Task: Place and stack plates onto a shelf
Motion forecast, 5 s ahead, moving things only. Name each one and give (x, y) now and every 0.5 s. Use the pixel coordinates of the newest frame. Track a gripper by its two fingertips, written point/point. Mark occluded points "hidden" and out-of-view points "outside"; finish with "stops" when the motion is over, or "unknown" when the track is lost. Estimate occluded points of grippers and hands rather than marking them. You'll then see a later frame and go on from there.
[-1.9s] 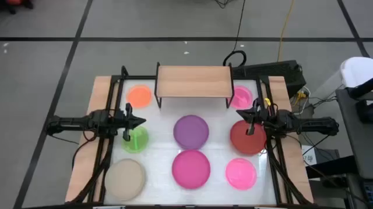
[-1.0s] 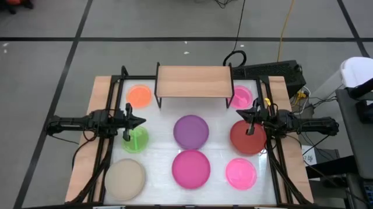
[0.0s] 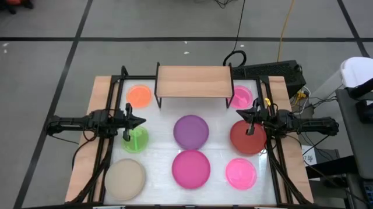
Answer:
robot's right gripper: (236, 112)/(236, 112) (236, 112)/(236, 112) (236, 112)/(236, 112) (237, 111)/(237, 111) (244, 99)/(244, 99) (233, 106)/(235, 103) (236, 111)/(240, 106) (237, 109)/(240, 104) (239, 109)/(242, 104) (239, 106)/(241, 103) (239, 106)/(239, 106)

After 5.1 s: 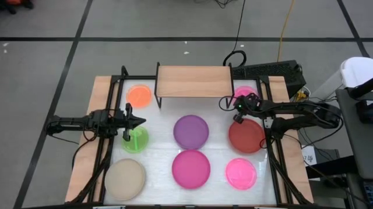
translucent pink plate: (245, 96) (248, 87) (247, 76) (228, 72) (213, 79) (211, 81) stops
robot's left gripper: (146, 121)/(146, 121) (146, 121)/(146, 121) (146, 121)/(146, 121) (146, 121)/(146, 121) (146, 121)/(146, 121) (146, 121)/(146, 121) (146, 121)/(146, 121) (146, 121)/(146, 121) (145, 119)/(145, 119) (141, 116)/(141, 116) (137, 97)/(137, 97)
robot's right gripper: (239, 106)/(239, 106) (243, 93)/(243, 93) (244, 81)/(244, 81) (219, 81)/(219, 81) (207, 88)/(207, 88) (204, 88)/(206, 86) (208, 97)/(209, 93) (221, 120)/(221, 116) (227, 120)/(227, 116) stops

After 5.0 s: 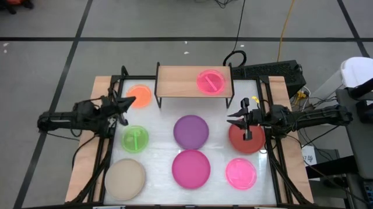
translucent orange plate: (139, 96) (139, 96) (139, 96) (139, 96) (139, 95) (138, 95) (137, 93) (139, 85) (146, 67) (175, 63) (191, 69)
robot's left gripper: (137, 97)/(137, 97) (152, 104)/(152, 105) (145, 108)/(146, 111) (138, 102)/(141, 107) (140, 101)/(143, 105) (140, 103)/(142, 105) (142, 105)/(142, 105) (145, 96)/(145, 96) (151, 78)/(151, 78) (177, 77)/(177, 77) (204, 89)/(204, 89)
robot's right gripper: (227, 119)/(227, 116) (227, 120)/(227, 116) (227, 120)/(227, 117) (226, 121)/(226, 117) (226, 121)/(226, 117) (226, 121)/(226, 117) (226, 120)/(226, 116) (226, 120)/(226, 116) (226, 120)/(226, 116) (226, 119)/(226, 116) (236, 116)/(235, 112)

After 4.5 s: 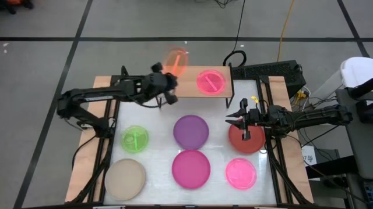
translucent orange plate: (175, 63) (191, 69) (206, 76) (209, 78) stops
robot's left gripper: (177, 77)/(177, 77) (204, 89)/(204, 89) (206, 86)/(206, 89) (198, 80)/(200, 85) (172, 101)/(175, 106) (166, 106)/(169, 110) (166, 103)/(169, 107) (167, 105)/(169, 109) stops
robot's right gripper: (226, 119)/(226, 116) (236, 116)/(235, 112) (235, 117)/(235, 114) (234, 119)/(234, 115) (233, 120)/(233, 117) (227, 118)/(228, 115) (223, 99)/(225, 96) (210, 74)/(212, 71) (210, 81)/(212, 78) (226, 71)/(228, 68) (234, 131)/(233, 128)

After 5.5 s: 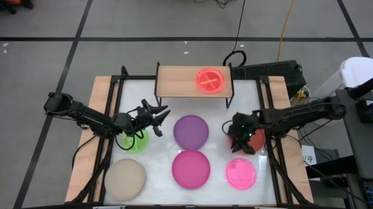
translucent pink plate: (241, 174) (241, 174) (241, 174) (230, 137) (220, 101) (211, 73) (211, 80) stops
robot's left gripper: (168, 106)/(170, 111) (169, 107)/(171, 111) (169, 107)/(171, 112) (169, 107)/(171, 112) (169, 107)/(171, 111) (169, 107)/(171, 111) (169, 107)/(171, 111) (172, 113)/(175, 117) (166, 127)/(168, 131) (152, 134)/(155, 137) (146, 142)/(150, 144)
robot's right gripper: (232, 153)/(230, 150) (230, 161)/(229, 159) (231, 162)/(230, 161) (221, 153)/(221, 153) (217, 89)/(217, 89) (223, 70)/(223, 70) (221, 70)/(224, 68) (227, 85)/(227, 80) (230, 111)/(229, 104) (230, 96)/(234, 91) (229, 98)/(232, 93)

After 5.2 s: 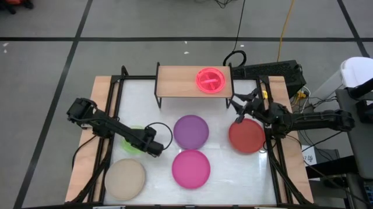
translucent green plate: (135, 140) (136, 138) (148, 122) (175, 82) (203, 66) (210, 75) (210, 77) stops
robot's left gripper: (145, 142)/(148, 145) (145, 142)/(146, 143) (151, 129)/(151, 129) (182, 94)/(182, 94) (206, 80)/(206, 80) (209, 83)/(209, 84) (209, 82)/(210, 87) (207, 82)/(208, 90) (199, 78)/(202, 87) (178, 99)/(180, 104) (169, 115)/(171, 119)
robot's right gripper: (229, 98)/(232, 93) (228, 99)/(232, 94) (228, 99)/(232, 94) (234, 96)/(237, 91) (241, 94)/(244, 88) (241, 94)/(245, 88) (241, 94)/(245, 88) (240, 94)/(244, 89) (239, 95)/(243, 90) (238, 97)/(241, 91) (236, 97)/(240, 92)

